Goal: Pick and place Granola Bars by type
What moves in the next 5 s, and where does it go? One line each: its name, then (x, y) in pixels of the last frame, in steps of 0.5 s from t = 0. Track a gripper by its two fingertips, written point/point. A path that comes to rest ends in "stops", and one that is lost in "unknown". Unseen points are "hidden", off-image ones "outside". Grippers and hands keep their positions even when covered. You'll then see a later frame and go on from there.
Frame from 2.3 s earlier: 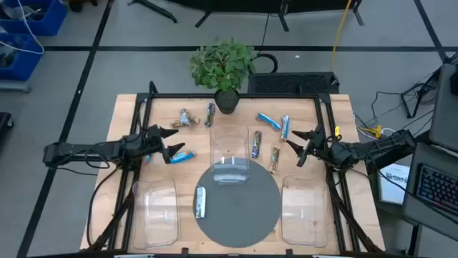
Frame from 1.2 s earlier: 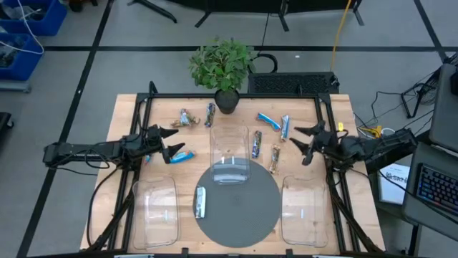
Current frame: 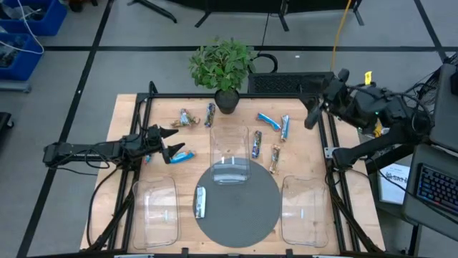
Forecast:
robot's right gripper: (294, 90)/(303, 79) (292, 75)/(302, 66) (284, 79)/(294, 70) (274, 92)/(284, 81) (272, 95)/(283, 85) (278, 109)/(288, 101) (272, 112)/(281, 103) (265, 119)/(272, 109) (262, 118)/(270, 109) (264, 125)/(271, 115) (269, 126)/(274, 119)

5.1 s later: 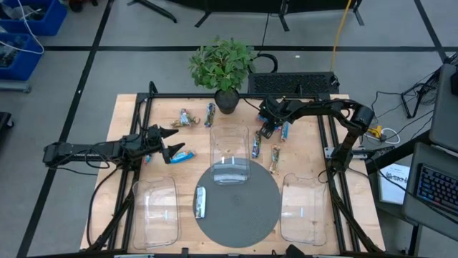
blue granola bar: (269, 122) (273, 118) (277, 115) (285, 127) (293, 143) (302, 159) (303, 170) (302, 181) (301, 185) stops
robot's right gripper: (270, 125)/(274, 120) (275, 122)/(275, 121) (279, 116)/(279, 116) (291, 121)/(291, 121) (301, 142)/(301, 142) (307, 162)/(307, 162) (307, 178)/(307, 178) (305, 184)/(305, 184) (303, 183)/(303, 183) (299, 186)/(299, 186) (301, 192)/(302, 186)

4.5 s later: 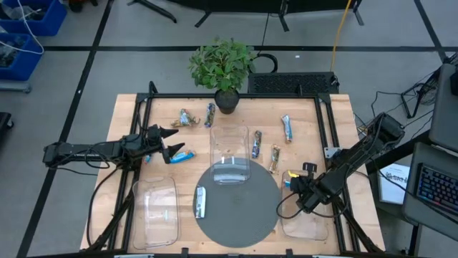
robot's right gripper: (299, 186)/(299, 186) (301, 192)/(302, 186) (306, 190)/(306, 183) (307, 191)/(306, 184) (306, 185)/(306, 178) (310, 182)/(309, 174) (311, 184)/(310, 172) (311, 186)/(306, 173) (300, 175)/(295, 164) (273, 147)/(276, 137) (270, 118)/(279, 114)

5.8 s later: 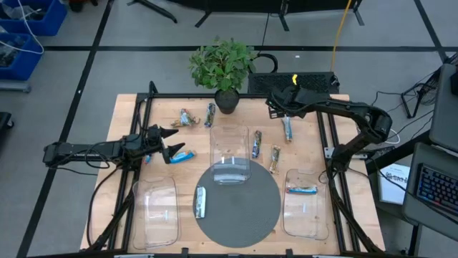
blue and silver granola bar: (288, 128) (288, 128) (288, 128) (288, 128) (287, 129) (285, 129) (284, 128) (277, 122) (263, 125) (246, 140) hidden
robot's right gripper: (285, 109)/(295, 107) (283, 117)/(292, 116) (282, 118)/(294, 116) (281, 119)/(293, 118) (282, 123)/(290, 121) (285, 123)/(287, 122) (282, 122)/(282, 122) (272, 115)/(273, 115) (254, 120)/(254, 120) (235, 139)/(235, 139) (222, 150)/(222, 150)

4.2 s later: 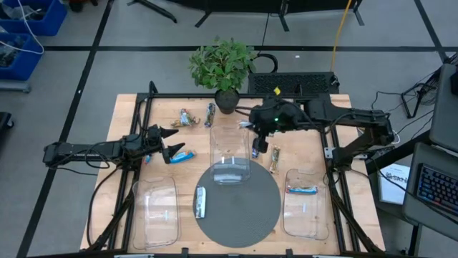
blue and silver granola bar: (256, 129) (240, 148) hidden hidden hidden hidden hidden (232, 166) stops
robot's right gripper: (246, 126)/(246, 126) (231, 145)/(231, 145) (219, 154)/(219, 154) (216, 159)/(216, 159) (221, 163)/(221, 163) (223, 165)/(223, 164) (222, 166)/(222, 162) (222, 160)/(222, 149) (228, 149)/(228, 137) (252, 143)/(250, 130) (275, 131)/(270, 120)

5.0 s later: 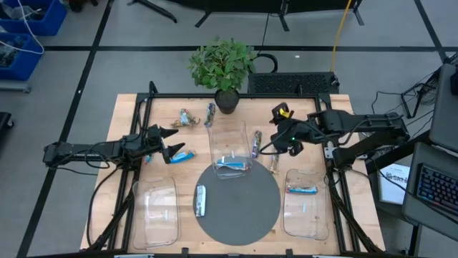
brown granola bar: (275, 159) (275, 159) (275, 159) (275, 159) (275, 159) (275, 159) (275, 159) (276, 159) (277, 158) (278, 155) (277, 146)
robot's right gripper: (275, 131)/(270, 120) (285, 112)/(280, 100) (288, 110)/(294, 100) (284, 128)/(294, 125) (275, 142)/(285, 142) (272, 147)/(282, 148) (271, 151)/(280, 152) (271, 153)/(280, 154) (276, 154)/(277, 154) (277, 151)/(277, 151) (271, 140)/(271, 140)

